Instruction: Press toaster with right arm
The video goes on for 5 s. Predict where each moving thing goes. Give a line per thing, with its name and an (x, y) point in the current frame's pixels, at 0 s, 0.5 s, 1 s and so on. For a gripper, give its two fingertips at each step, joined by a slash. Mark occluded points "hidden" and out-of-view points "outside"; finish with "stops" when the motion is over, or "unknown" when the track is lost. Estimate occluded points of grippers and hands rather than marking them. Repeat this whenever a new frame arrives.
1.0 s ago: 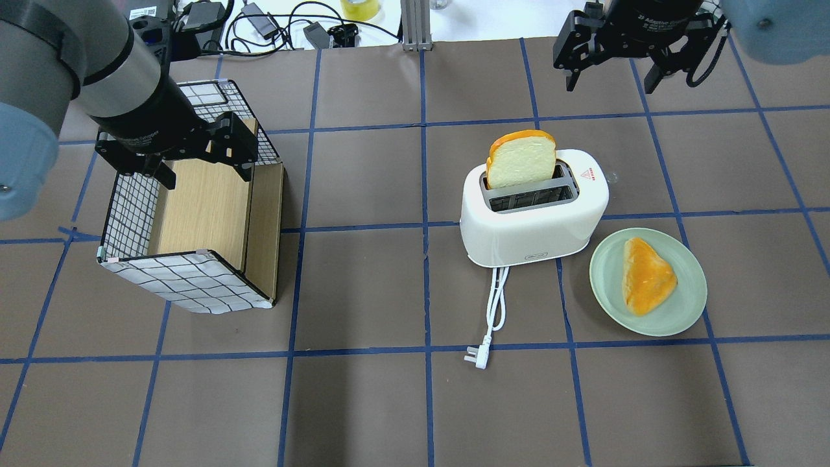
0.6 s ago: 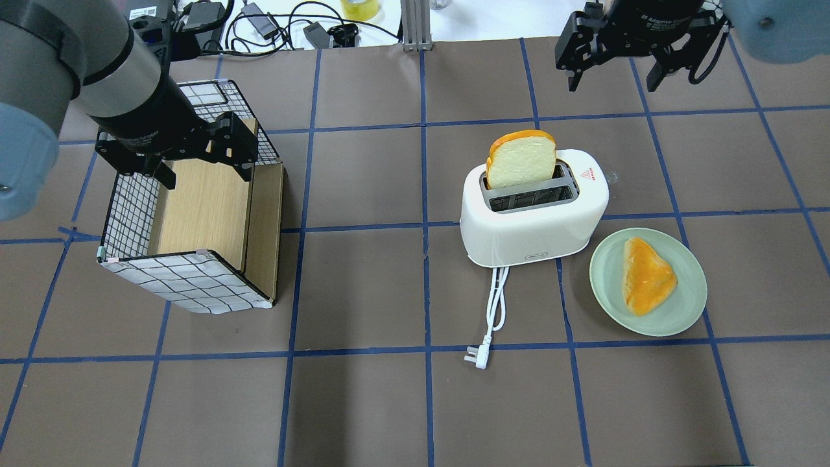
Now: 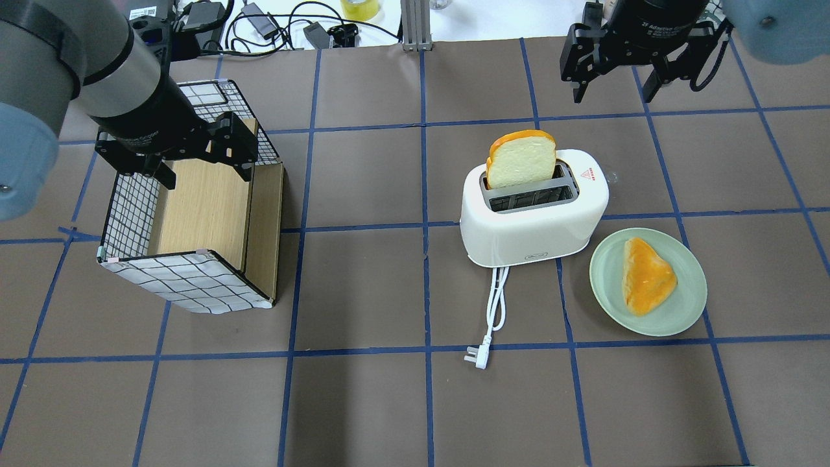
bread slice: (521, 170) (521, 170) (521, 170) (521, 170) (521, 170) (521, 170) (521, 171) (522, 176) (523, 183) (525, 187) (526, 190)
robot's right gripper: (578, 97)/(645, 97) (608, 122)/(631, 122) (646, 120)/(646, 120) (644, 135)/(644, 135) (627, 165)/(627, 165) (617, 169)/(618, 169) (615, 171)/(615, 171) (613, 175)/(613, 175) (613, 180)/(613, 180) (611, 186)/(611, 186) (611, 189)/(611, 189)

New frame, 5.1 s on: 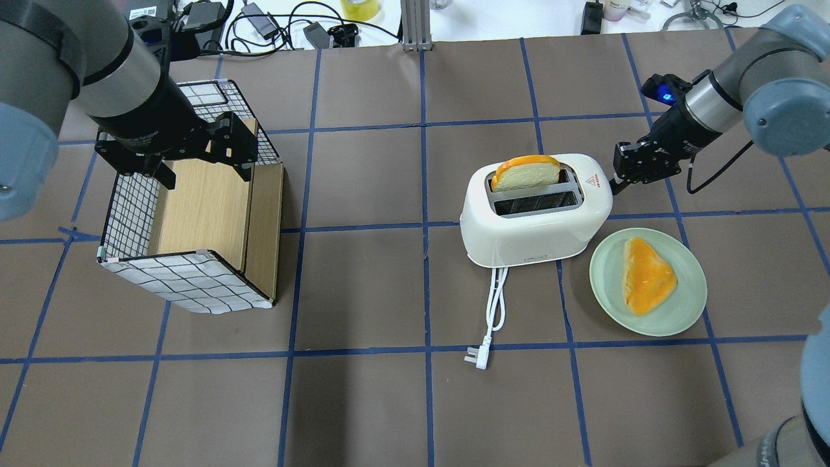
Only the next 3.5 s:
bread slice: (527, 191) (527, 189) (527, 186) (523, 177) stops
robot's right gripper: (611, 190)/(611, 190) (611, 191)/(611, 191) (619, 185)/(619, 185) (641, 168)/(641, 168) (684, 134)/(685, 134) (675, 114)/(703, 111) (591, 122)/(658, 118) (563, 130)/(629, 127)

